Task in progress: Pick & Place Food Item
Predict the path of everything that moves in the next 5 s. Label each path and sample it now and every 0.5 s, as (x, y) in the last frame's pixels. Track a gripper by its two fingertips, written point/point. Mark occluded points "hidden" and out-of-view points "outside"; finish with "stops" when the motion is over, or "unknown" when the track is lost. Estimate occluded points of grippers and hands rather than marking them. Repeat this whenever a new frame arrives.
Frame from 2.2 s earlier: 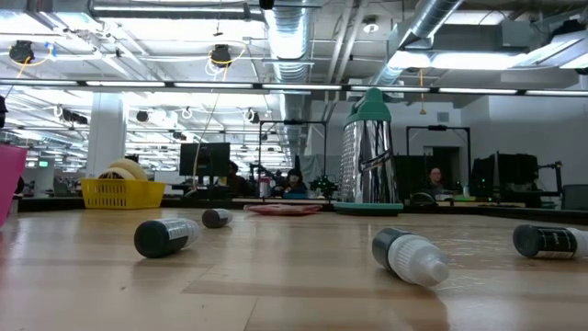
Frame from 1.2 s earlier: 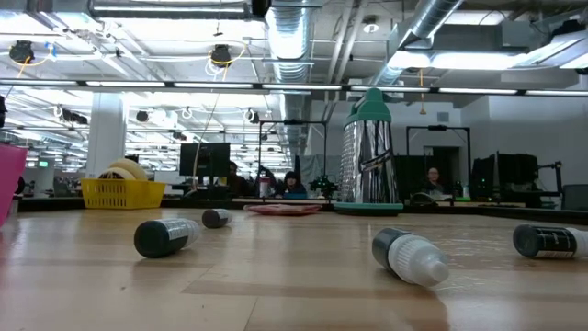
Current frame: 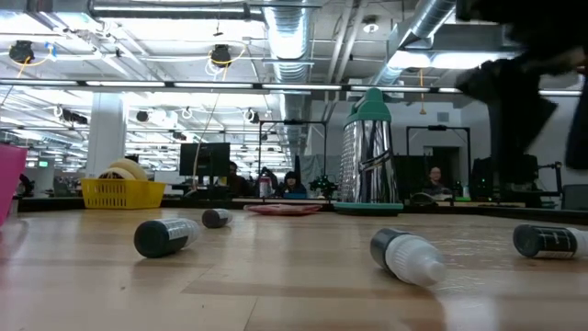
black-label dropper bottle: (556, 242) (556, 242) (556, 242) (554, 241) (578, 235) (584, 240) (584, 242) (584, 242) (584, 242) hidden hidden
robot's right gripper: (580, 151)/(503, 160) outside/(536, 222) outside/(558, 233) outside/(567, 235) outside outside outside outside outside outside outside

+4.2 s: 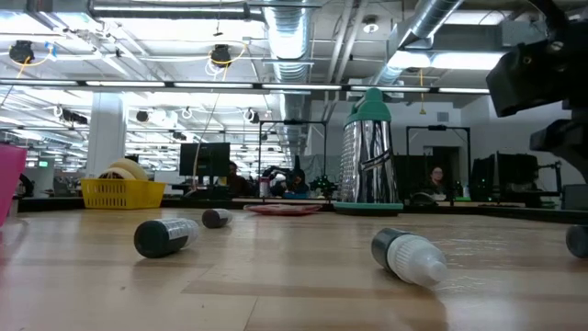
green-label dropper bottle: (408, 257) (408, 257) (408, 257) (408, 257) (408, 257) (408, 257) (407, 257) (406, 257) (402, 255) (391, 252) (395, 253)
robot's right gripper: outside outside outside outside outside outside (424, 66)/(483, 108) (400, 129)/(527, 176) (287, 217)/(422, 251) (337, 253)/(455, 259) (357, 258)/(424, 264)

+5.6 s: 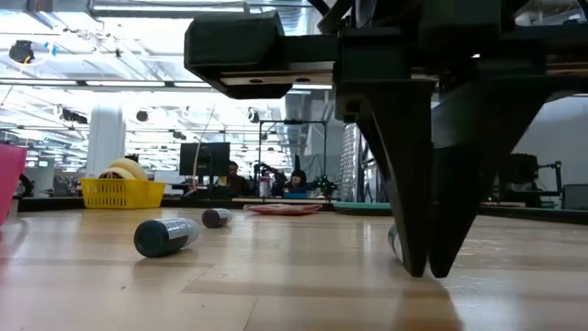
green-label dropper bottle: (413, 246) (387, 241) (380, 239) (379, 239) (379, 238) (376, 239) (356, 234) (349, 231) (349, 233) (345, 232) (363, 229)
robot's right gripper: (424, 254)/(428, 255) (458, 260)/(458, 260) (513, 138)/(514, 138) (404, 135)/(433, 135) (327, 161)/(402, 158) (333, 196)/(412, 190) (319, 241)/(402, 237) (313, 242)/(390, 238) (320, 239)/(387, 230) (317, 240)/(362, 235) (323, 241)/(342, 239)

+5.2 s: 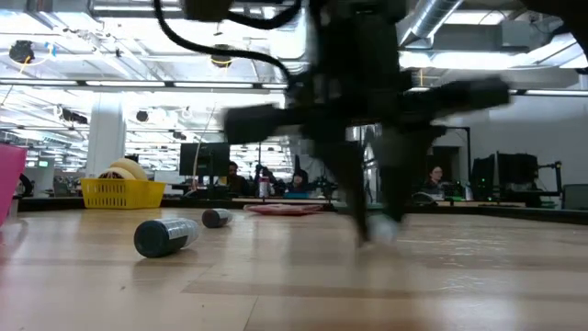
robot's right gripper: (365, 233)/(383, 230) (560, 93)/outside outside outside outside outside outside (384, 74)/(415, 100) (207, 99)/(236, 122) (163, 127)/(215, 150) (152, 177)/(207, 197)

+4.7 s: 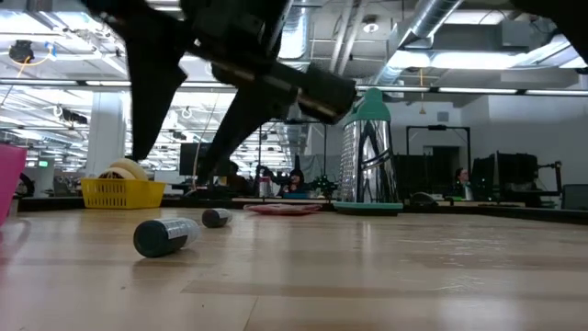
robot's left gripper: outside outside outside outside outside outside outside (105, 59)/(22, 21) (111, 161)/(99, 157) (113, 139)/(75, 127) (165, 175)/(88, 185)
robot's right gripper: (137, 149)/(193, 172) (157, 181)/(212, 199) (166, 196)/(219, 212) (176, 203)/(232, 218) (181, 203)/(233, 217) (194, 209)/(252, 221) (245, 76)/(313, 98) outside outside outside outside

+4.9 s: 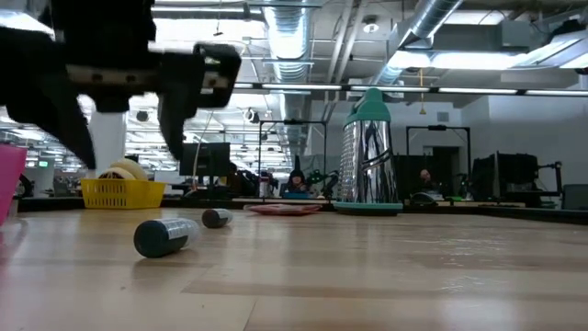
dark teal dropper bottle: (165, 237) (165, 237) (165, 237) (165, 237) (179, 237) (237, 234) (228, 234) (229, 234) (228, 202) (225, 154) hidden
robot's left gripper: (176, 154)/(98, 162) (160, 165)/(76, 183) (190, 209)/(112, 235) (166, 236)/(87, 259) (220, 211)/(157, 234) (251, 192)/(206, 209) (248, 200)/(206, 212) (242, 224)/(200, 233) (237, 240)/(217, 243) (196, 37)/(173, 18) outside

